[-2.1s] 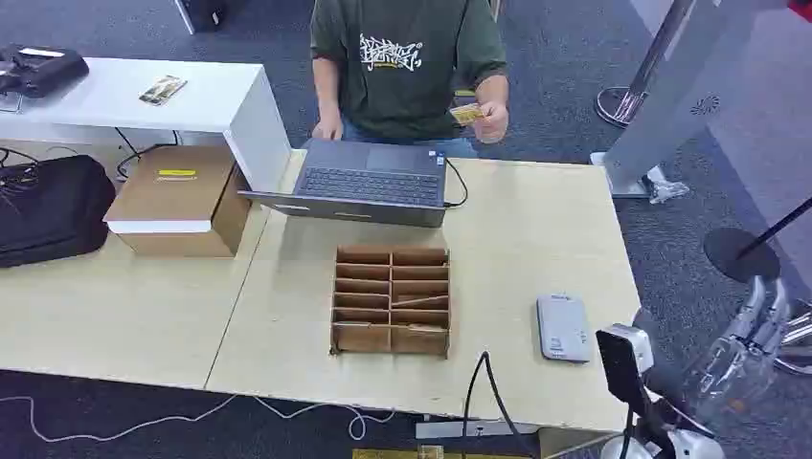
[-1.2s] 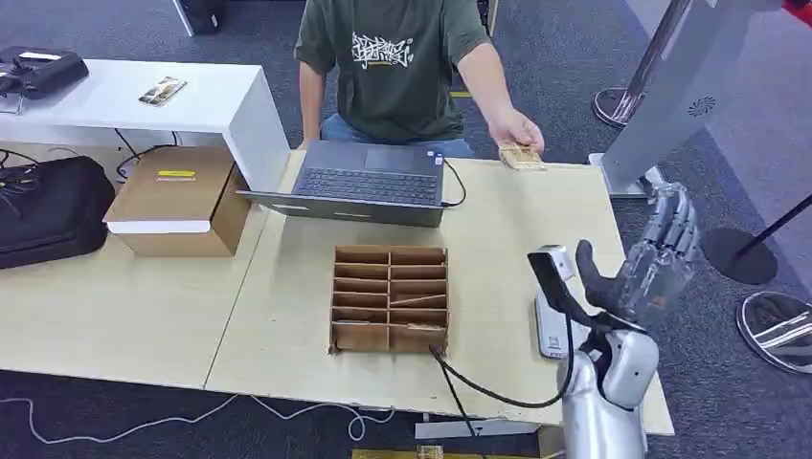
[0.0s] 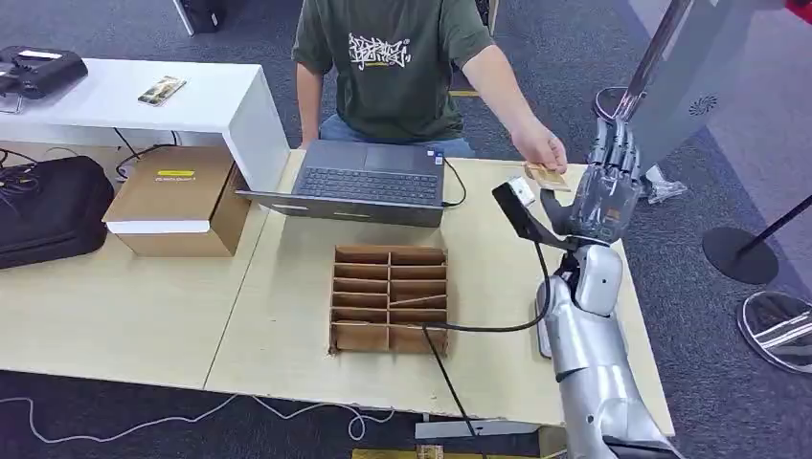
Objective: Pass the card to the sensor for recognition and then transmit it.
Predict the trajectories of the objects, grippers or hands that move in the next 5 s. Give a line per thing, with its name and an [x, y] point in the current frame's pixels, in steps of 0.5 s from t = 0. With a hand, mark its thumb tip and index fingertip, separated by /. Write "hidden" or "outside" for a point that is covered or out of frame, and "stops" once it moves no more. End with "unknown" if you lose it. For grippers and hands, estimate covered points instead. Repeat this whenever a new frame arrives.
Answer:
yellow printed card: [548, 177] [556, 165] [562, 167] [564, 177] [569, 191] [567, 202] [571, 215] [581, 250] [591, 282] [592, 298] [593, 314]
robot hand: [546, 191]/[601, 120] [560, 175]/[574, 153] [560, 172]/[576, 158] [564, 182]/[581, 168] [572, 196]/[587, 183] [575, 205]/[593, 193] [579, 217]/[598, 206] [589, 250]/[608, 242] [601, 282]/[620, 274] [604, 299]/[623, 291] [606, 316]/[625, 308]
human hand on the right: [552, 166]/[561, 171] [563, 160]/[570, 165] [497, 147]/[480, 150] [455, 152]/[454, 162] [455, 158]/[460, 170] stops

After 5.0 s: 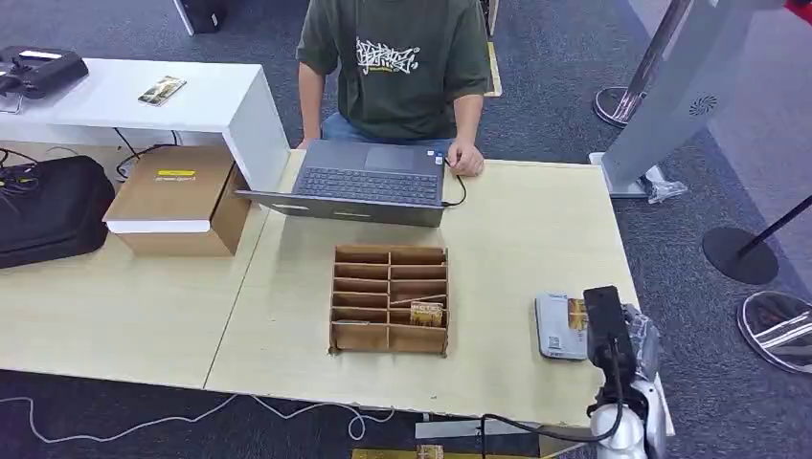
yellow printed card: [593, 314] [584, 315] [576, 317] [573, 317] [577, 313] [586, 307] [604, 298] [632, 287] [643, 270] [587, 234] [540, 185]
robot hand: [606, 316]/[625, 308] [598, 316]/[616, 309] [590, 315]/[609, 308] [587, 314]/[606, 308] [592, 312]/[611, 305] [600, 308]/[618, 299] [614, 300]/[634, 292] [633, 287]/[657, 279] [641, 273]/[663, 263] [584, 238]/[597, 227] [539, 189]/[550, 177]
human hand on the right: [452, 158]/[457, 170] [452, 158]/[457, 170] [452, 158]/[457, 170] [452, 158]/[457, 170] [452, 158]/[457, 170] [452, 158]/[457, 170] [452, 158]/[457, 170] [452, 158]/[457, 170] [452, 158]/[457, 170] [456, 149]/[460, 161] [487, 123]/[486, 138]

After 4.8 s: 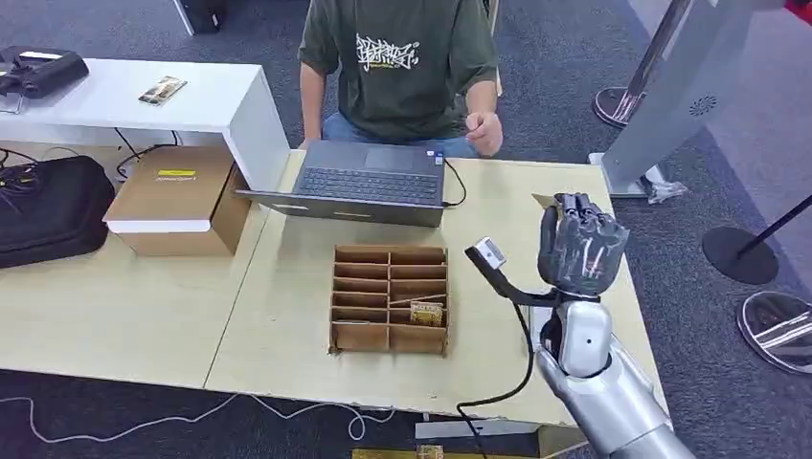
yellow printed card: [552, 205] [523, 154] [512, 130] [501, 123] [421, 113] [323, 101] [226, 90] stops
robot hand: [551, 209]/[562, 198] [522, 158]/[532, 145] [509, 135]/[519, 119] [499, 129]/[508, 111] [506, 163]/[524, 131] [516, 206]/[545, 158] [527, 250]/[567, 184] [510, 309]/[540, 236] [487, 365]/[507, 285] [457, 390]/[471, 310] [430, 375]/[443, 298]
human hand on the right: [471, 120]/[468, 134] [511, 128]/[513, 143] [513, 125]/[516, 141] [498, 121]/[505, 136] [484, 131]/[492, 145] [471, 145]/[478, 158] [458, 158]/[464, 171] [464, 162]/[470, 175] [468, 165]/[475, 177] [467, 165]/[475, 177] outside

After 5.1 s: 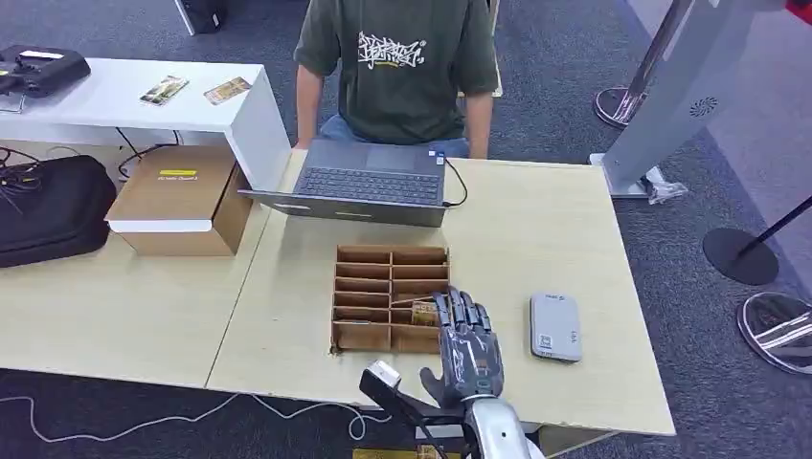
robot hand: [425, 370]/[438, 294] [419, 366]/[431, 291] [415, 361]/[426, 290] [414, 351]/[422, 292] [415, 359]/[425, 288] [421, 342]/[425, 299] [421, 349]/[431, 287] [421, 354]/[435, 278] [410, 342]/[421, 269] [409, 350]/[419, 274] [390, 353]/[396, 278]

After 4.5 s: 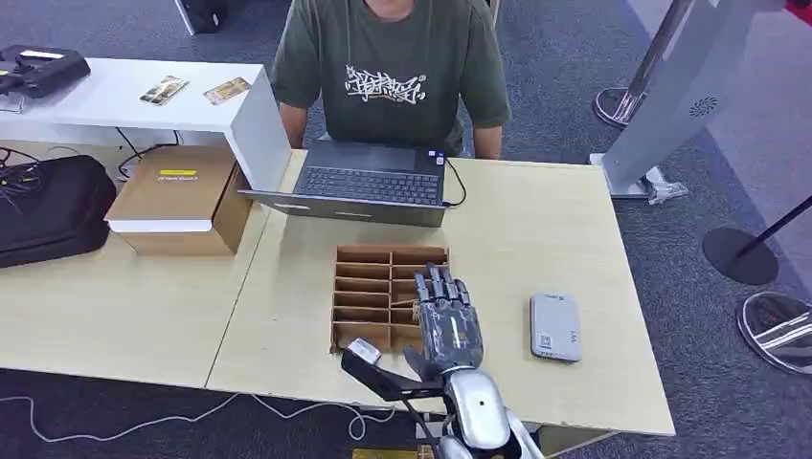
robot hand: [409, 350]/[419, 274] [390, 353]/[396, 278] [372, 356]/[373, 281] [354, 359]/[350, 285] [354, 365]/[343, 293] [355, 367]/[340, 296] [357, 366]/[343, 296] [359, 364]/[346, 294] [360, 359]/[348, 290] stops

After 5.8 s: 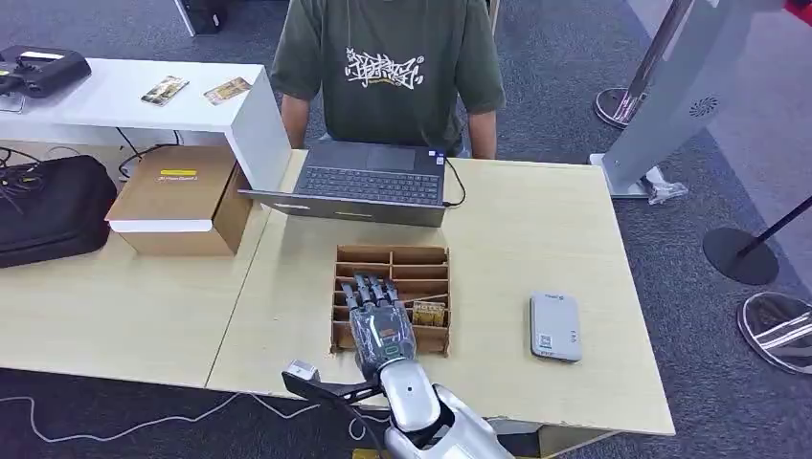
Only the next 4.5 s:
yellow printed card: [353, 325] [353, 325] [353, 325] [360, 316] [374, 294] [388, 273] [437, 254] [514, 239] [570, 225] [562, 163]
robot hand: [360, 354]/[345, 284] [360, 351]/[347, 290] [359, 342]/[350, 302] [364, 325]/[359, 300] [376, 299]/[376, 276] [388, 274]/[393, 252] [438, 254]/[448, 236] [522, 244]/[541, 232] [576, 233]/[604, 226] [570, 169]/[594, 160]
human hand on the right: outside outside outside outside outside outside [483, 147]/[490, 155] [483, 127]/[477, 135] [510, 138]/[503, 148] [519, 133]/[519, 144]

